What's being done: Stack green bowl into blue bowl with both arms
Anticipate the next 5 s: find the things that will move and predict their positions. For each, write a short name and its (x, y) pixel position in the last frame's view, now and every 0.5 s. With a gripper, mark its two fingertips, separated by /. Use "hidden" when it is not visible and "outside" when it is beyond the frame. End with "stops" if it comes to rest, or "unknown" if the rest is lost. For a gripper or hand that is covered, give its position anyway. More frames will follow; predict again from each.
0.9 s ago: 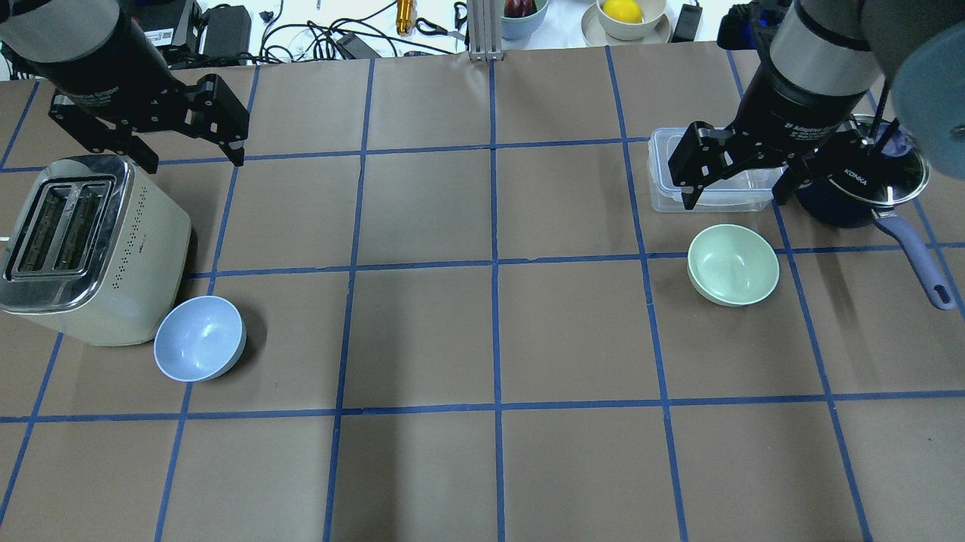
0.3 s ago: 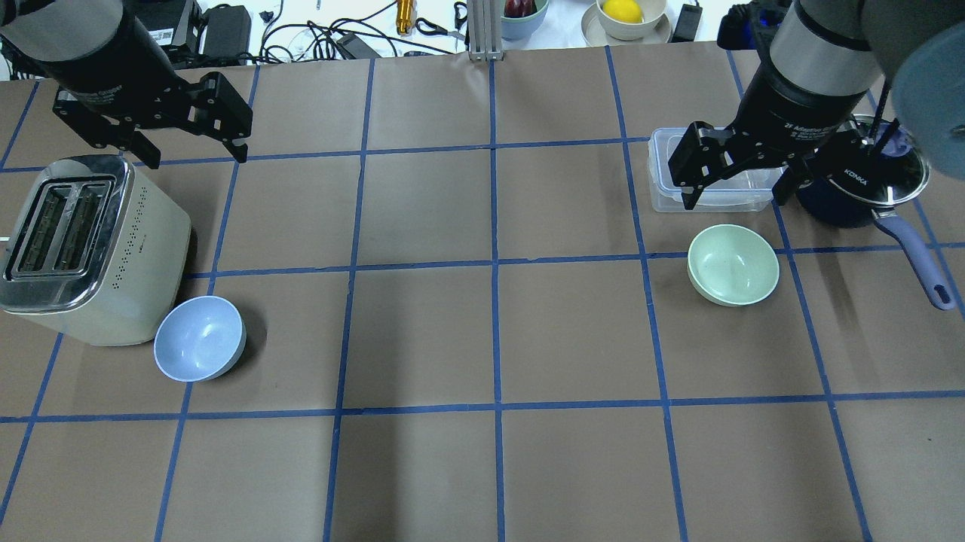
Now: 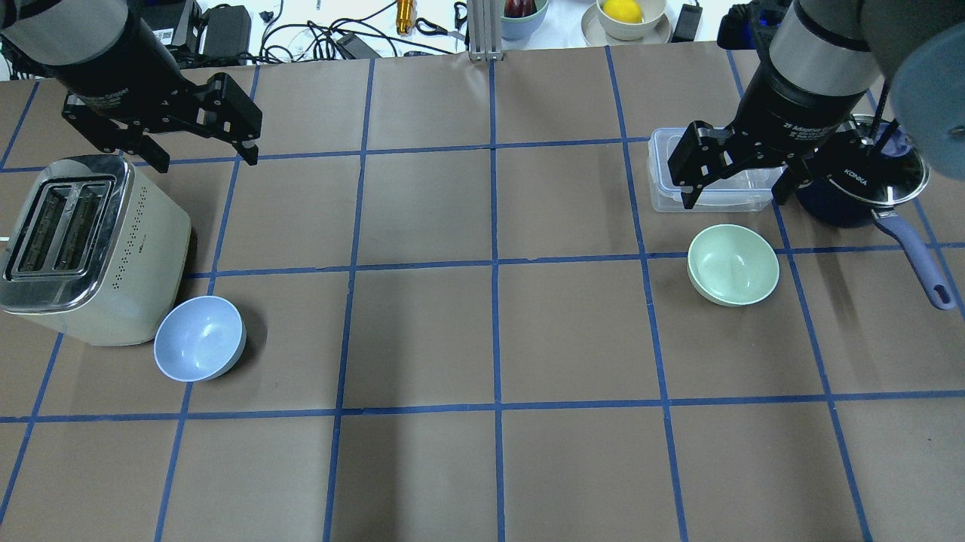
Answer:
blue bowl: (199, 339) (199, 339) (199, 339) (199, 339) (199, 339) (203, 337) (300, 286) (438, 261) (482, 260) (505, 261) (505, 257)
green bowl: (733, 265) (733, 265) (733, 265) (733, 265) (733, 265) (733, 265) (733, 265) (731, 276) (741, 254) (746, 230) (691, 221)
robot's left gripper: (169, 167)/(250, 160) (163, 195)/(244, 189) (200, 269)/(269, 264) (213, 324)/(273, 317) (215, 344)/(269, 340) (246, 343)/(256, 343) (340, 287)/(343, 287) (484, 250)/(486, 250) (530, 251)/(533, 251) (480, 208)/(525, 208) (347, 164)/(411, 163)
robot's right gripper: (688, 203)/(771, 200) (691, 202)/(774, 198) (699, 201)/(781, 197) (762, 199)/(834, 201) (754, 223)/(816, 228) (744, 254)/(802, 260) (739, 282)/(787, 287) (761, 288)/(767, 288) (781, 260)/(785, 260) (784, 239)/(788, 239) (728, 232)/(731, 232)

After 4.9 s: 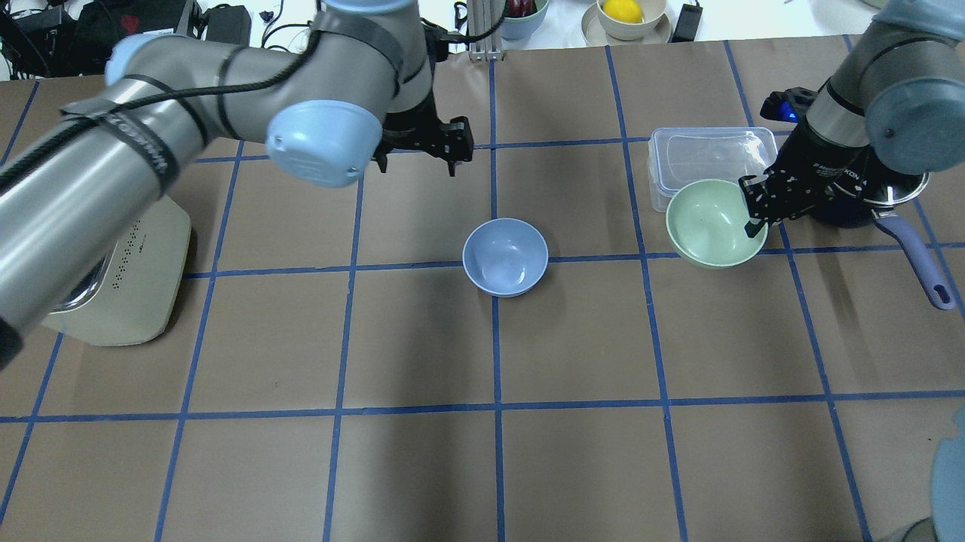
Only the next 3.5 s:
green bowl: (716, 223) (627, 218) (562, 224) (515, 237) (504, 248) stops
robot's left gripper: (389, 168)/(452, 170) (262, 167)/(335, 160) (205, 166)/(289, 161) (204, 169)/(289, 162) (197, 161)/(282, 154) (184, 162)/(270, 157) stops
robot's right gripper: (750, 234)/(754, 234) (663, 228)/(667, 228) (577, 240)/(581, 241) (540, 258)/(543, 259) (532, 250)/(554, 254) (569, 187)/(629, 195) (661, 167)/(736, 171) (683, 164)/(766, 166)

